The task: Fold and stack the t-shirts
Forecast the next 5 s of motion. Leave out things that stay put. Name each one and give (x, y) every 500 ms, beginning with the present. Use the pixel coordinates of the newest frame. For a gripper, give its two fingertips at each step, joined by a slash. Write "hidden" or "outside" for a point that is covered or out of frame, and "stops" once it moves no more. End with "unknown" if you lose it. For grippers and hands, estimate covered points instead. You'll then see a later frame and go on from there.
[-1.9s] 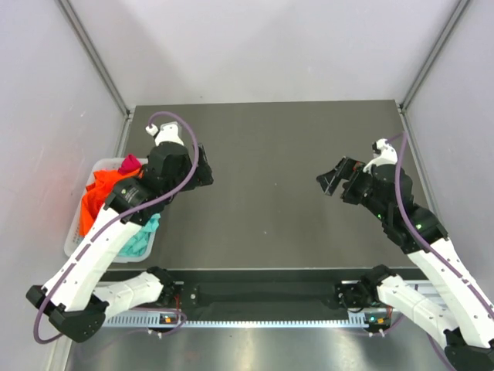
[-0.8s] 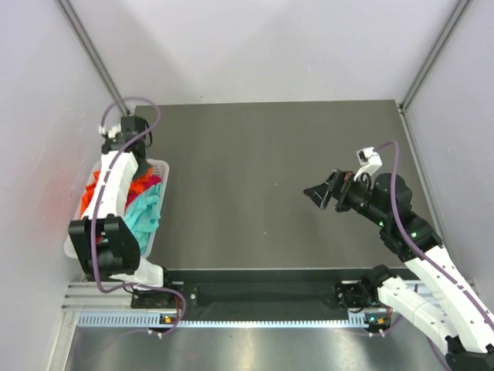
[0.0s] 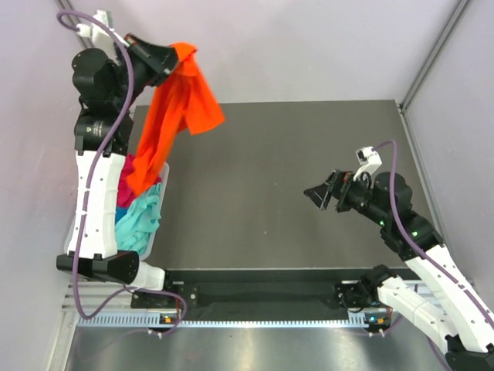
orange t-shirt: (173, 112) (277, 166) (276, 182) (276, 182) (276, 182) (274, 162) (294, 179) stops
robot's left gripper: (183, 49)/(183, 49) (261, 175)/(266, 173) (216, 174)/(229, 167) (232, 159)/(244, 154) (245, 155)/(245, 155) (226, 121)/(226, 121) (221, 153)/(221, 153) (229, 146)/(235, 144) (211, 177)/(220, 174) (213, 181)/(220, 178) (213, 184)/(218, 181)
robot's right gripper: (305, 190)/(326, 188) (310, 188)/(331, 189) (296, 201)/(309, 204) (281, 215)/(294, 218) (286, 219)/(294, 220) (334, 167)/(334, 167) (356, 160)/(356, 160) (339, 131)/(348, 133) (344, 185)/(352, 191) (340, 201)/(348, 208) (344, 203)/(352, 211)

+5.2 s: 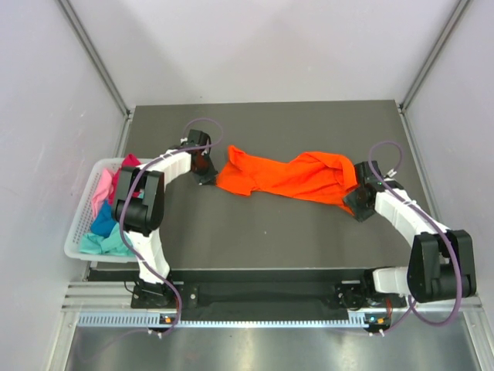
orange t-shirt: (293, 177) (293, 177) (290, 173) (284, 168) (286, 169) (290, 225) (273, 222) (276, 205) (281, 195) stops
robot's left gripper: (216, 183)/(216, 183) (217, 179)/(217, 179) (199, 157)/(199, 157) (190, 118)/(190, 118) (111, 126)/(111, 126) (146, 105)/(146, 105) (212, 121)/(212, 121) (218, 126)/(218, 126) (218, 118)/(218, 118) (218, 116)/(218, 116) (211, 125)/(211, 125)
robot's right gripper: (348, 206)/(355, 215) (354, 210)/(357, 216) (382, 192)/(382, 192) (397, 144)/(397, 144) (473, 175)/(473, 175) (429, 147)/(429, 147) (360, 148)/(360, 148) (345, 131)/(345, 131) stops

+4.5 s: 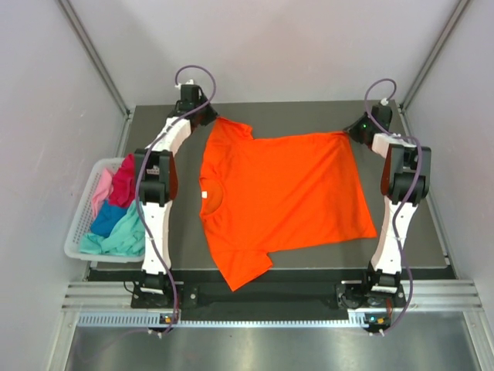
orange t-shirt: (281, 195) (281, 197) (281, 202) (282, 208) (283, 210) (283, 210) (283, 210) (281, 209) (278, 206) stops
robot's left gripper: (218, 116)/(218, 116) (211, 125)/(211, 125) (208, 148)/(208, 148) (211, 180)/(211, 180) (214, 200)/(214, 200) (208, 209)/(216, 205) (209, 173)/(217, 170) (208, 176)/(213, 174) (210, 161)/(215, 159) (208, 164)/(220, 161) (204, 245)/(216, 242)
robot's right gripper: (345, 131)/(345, 131) (347, 132)/(347, 132) (349, 145)/(349, 145) (354, 159)/(354, 159) (356, 171)/(356, 171) (357, 174)/(359, 175) (359, 177)/(363, 179) (358, 176)/(361, 177) (363, 170)/(366, 172) (365, 168)/(371, 172) (355, 202)/(360, 206)

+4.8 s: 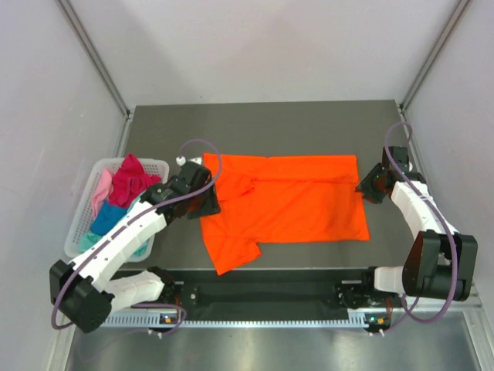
orange t-shirt: (276, 204) (276, 204) (276, 204) (277, 203) (280, 200) (282, 199) (283, 199) (283, 199) (283, 198) (283, 193) (282, 187)
robot's left gripper: (206, 213)/(220, 210) (209, 263)/(220, 260) (214, 272)/(223, 269) (224, 260)/(224, 260) (225, 237)/(225, 237) (222, 233)/(222, 233) (223, 227)/(223, 227) (223, 227)/(223, 227) (223, 225)/(223, 225) (222, 216)/(222, 216) (215, 188)/(215, 188)
robot's right gripper: (357, 191)/(363, 196) (354, 202)/(359, 207) (354, 204)/(359, 208) (354, 207)/(359, 212) (361, 220)/(366, 226) (359, 233)/(364, 239) (363, 236)/(367, 242) (367, 237)/(372, 244) (369, 241)/(369, 241) (372, 228)/(372, 228) (364, 199)/(364, 199)

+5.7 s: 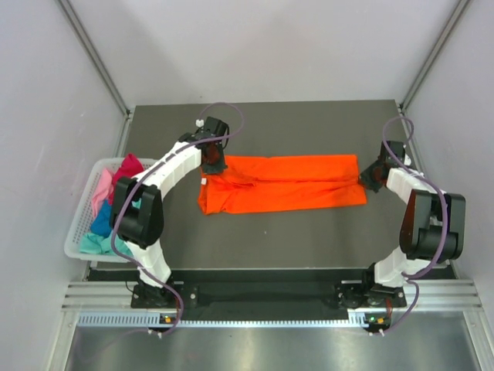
robot's left gripper: (219, 174)/(219, 174) (220, 169)/(220, 169) (220, 168)/(220, 168) (220, 166)/(220, 166) (215, 165)/(220, 165) (216, 163)/(222, 162) (222, 179)/(226, 178) (228, 170)/(231, 169) (220, 160)/(224, 159) (207, 187)/(211, 186) (205, 214)/(209, 213)
robot's right gripper: (360, 182)/(360, 182) (360, 184)/(360, 184) (364, 178)/(369, 183) (362, 199)/(365, 202) (366, 201)/(368, 204) (357, 179)/(360, 182) (357, 182)/(360, 185) (358, 169)/(361, 172) (300, 166)/(305, 168) (254, 169)/(258, 170) (255, 176)/(258, 177)

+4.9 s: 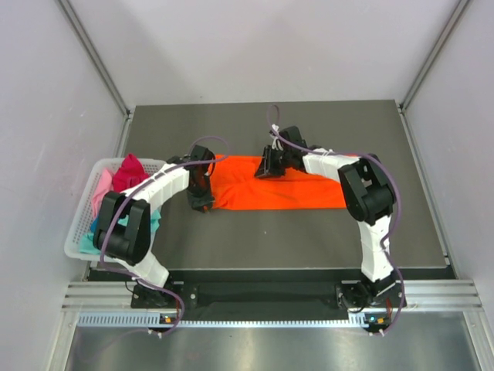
orange t-shirt: (281, 182) (281, 182) (281, 182) (281, 182) (281, 182) (281, 182) (281, 182) (282, 182) (294, 186) stops
robot's left gripper: (205, 211)/(210, 210) (204, 213)/(209, 212) (198, 211)/(204, 210) (192, 206)/(197, 206) (196, 193)/(203, 192) (217, 179)/(224, 178) (213, 194)/(221, 193) (203, 188)/(212, 187) (210, 178)/(217, 177) (210, 169)/(215, 167) (218, 165)/(218, 165)
robot's right gripper: (255, 176)/(258, 177) (268, 168)/(271, 168) (323, 189)/(327, 191) (352, 199)/(355, 201) (359, 203)/(362, 206) (364, 200)/(368, 204) (362, 207)/(365, 212) (367, 206)/(367, 206) (380, 214)/(380, 214) stops

